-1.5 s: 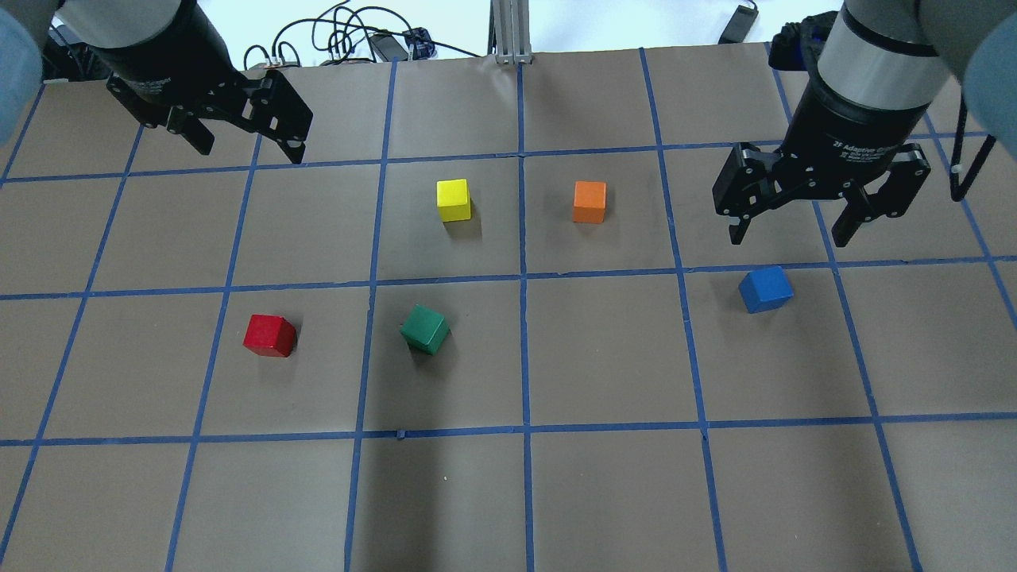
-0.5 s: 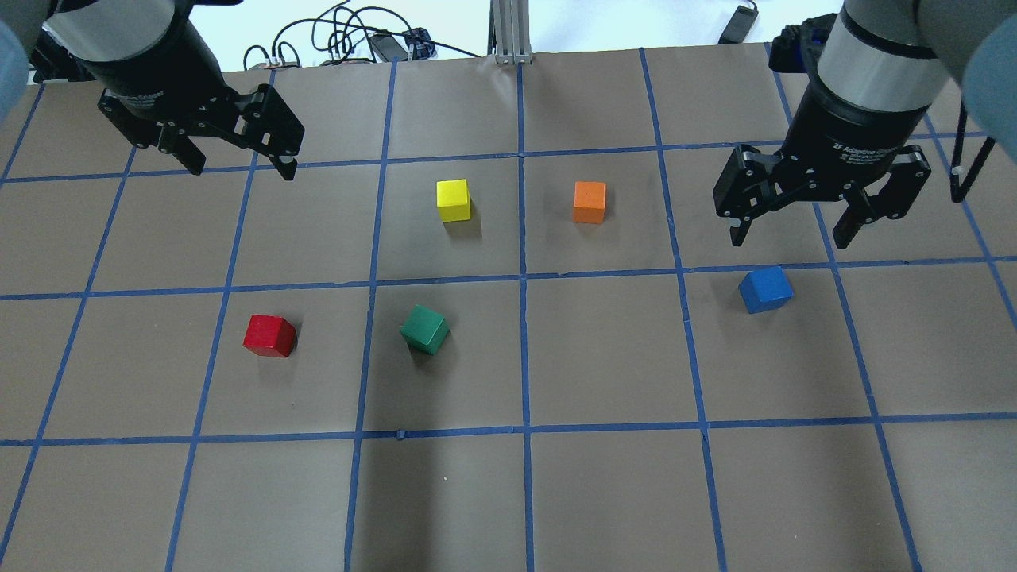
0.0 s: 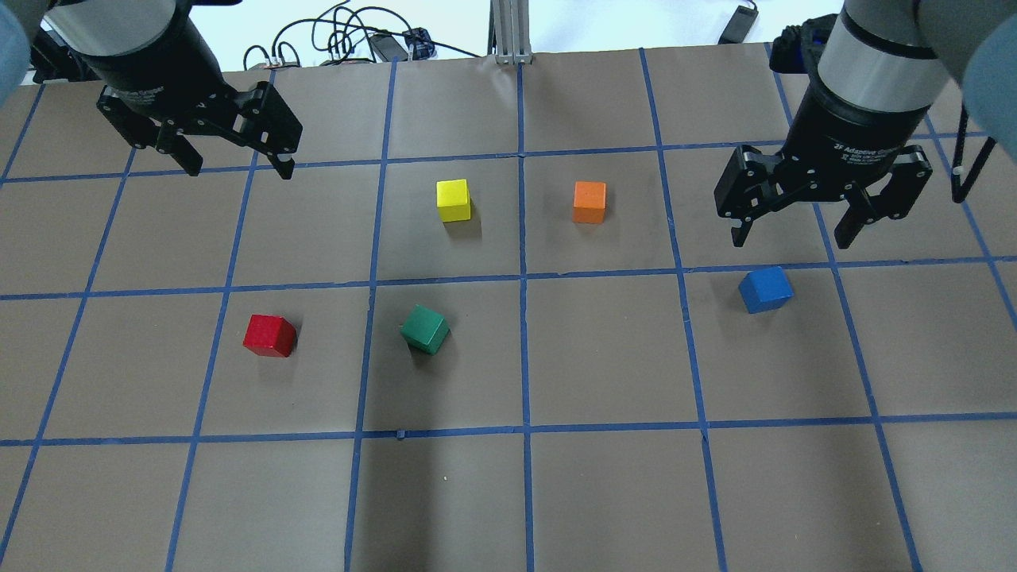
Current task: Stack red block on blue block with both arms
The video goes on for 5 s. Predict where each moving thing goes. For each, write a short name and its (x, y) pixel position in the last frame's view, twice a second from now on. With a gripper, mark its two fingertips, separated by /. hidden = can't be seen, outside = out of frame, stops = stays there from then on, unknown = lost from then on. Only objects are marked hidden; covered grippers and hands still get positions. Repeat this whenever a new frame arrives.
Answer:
red block: (270, 335) (270, 335) (270, 335) (270, 335) (270, 335) (270, 335) (271, 327) (273, 316) (358, 228) (464, 245) (512, 259)
robot's left gripper: (202, 169)/(287, 172) (203, 166)/(288, 165) (186, 191)/(264, 187) (183, 239)/(247, 239) (223, 289)/(278, 293) (236, 317)/(289, 323) (248, 330)/(296, 336) (269, 295)/(299, 299) (345, 227)/(379, 226) (456, 248)/(490, 246) (496, 260)/(528, 257)

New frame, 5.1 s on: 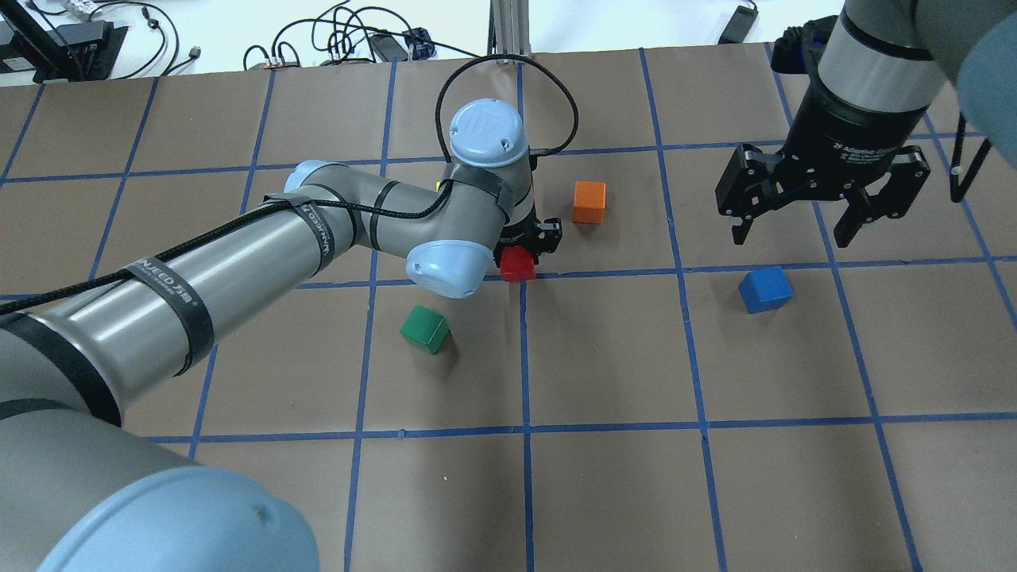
red block: (518, 261) (519, 261) (520, 262) (520, 262) (520, 262) (520, 262) (520, 262) (520, 262) (519, 260) (551, 239) (618, 202)
robot's left gripper: (500, 260)/(531, 256) (488, 256)/(533, 254) (436, 212)/(495, 214) (319, 174)/(386, 185) (226, 181)/(306, 191) (221, 162)/(302, 166) stops
robot's right gripper: (740, 238)/(834, 241) (727, 236)/(814, 239) (714, 214)/(796, 216) (652, 185)/(726, 185) (560, 199)/(624, 199) (518, 227)/(577, 224) (505, 249)/(561, 244) (493, 263)/(548, 259) (501, 268)/(538, 265) (506, 246)/(539, 244) (586, 206)/(624, 205)

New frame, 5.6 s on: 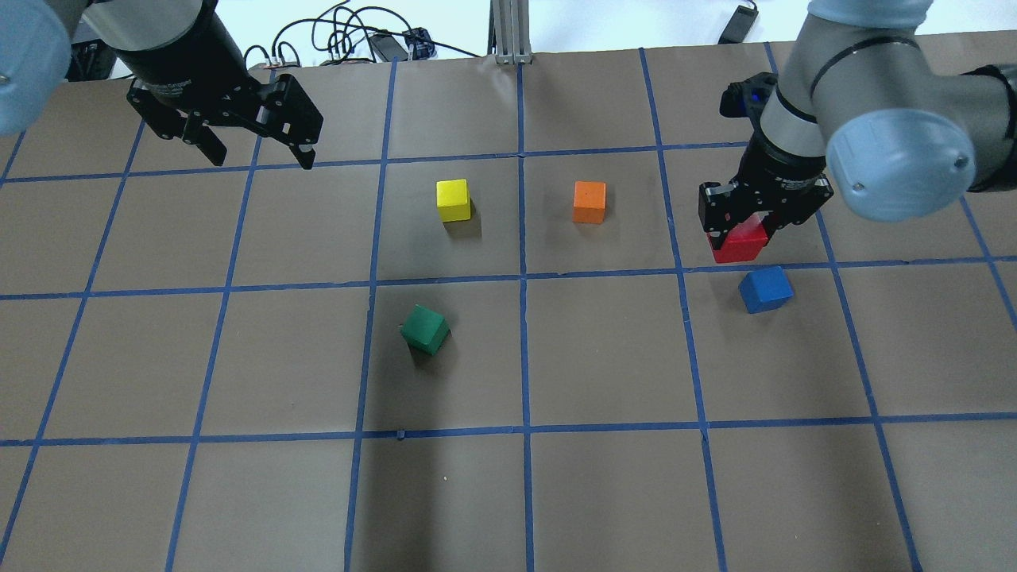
red block: (737, 238) (768, 264) (784, 272) stops
robot's right gripper: (716, 243)/(757, 240) (751, 272)/(788, 266) (767, 280)/(802, 272) (771, 285)/(805, 278) (766, 284)/(799, 278) (764, 287)/(797, 281) (764, 284)/(797, 277) (760, 284)/(804, 275) (762, 272)/(819, 261) (790, 221)/(857, 215) (760, 206)/(837, 197)

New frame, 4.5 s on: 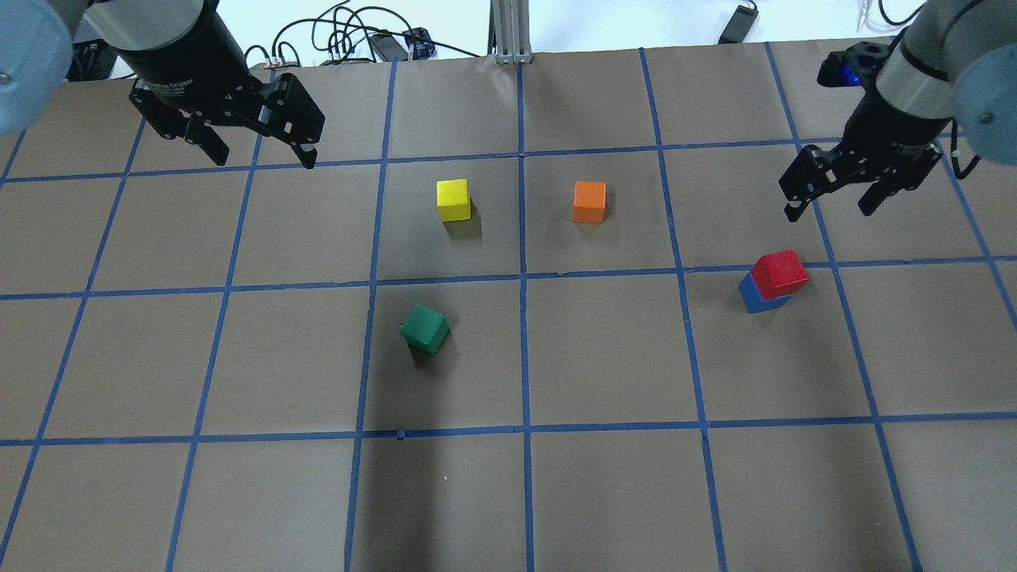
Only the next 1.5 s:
robot's right gripper: (790, 218)/(858, 213) (756, 206)/(834, 197) (733, 214)/(810, 202) (719, 215)/(802, 211)

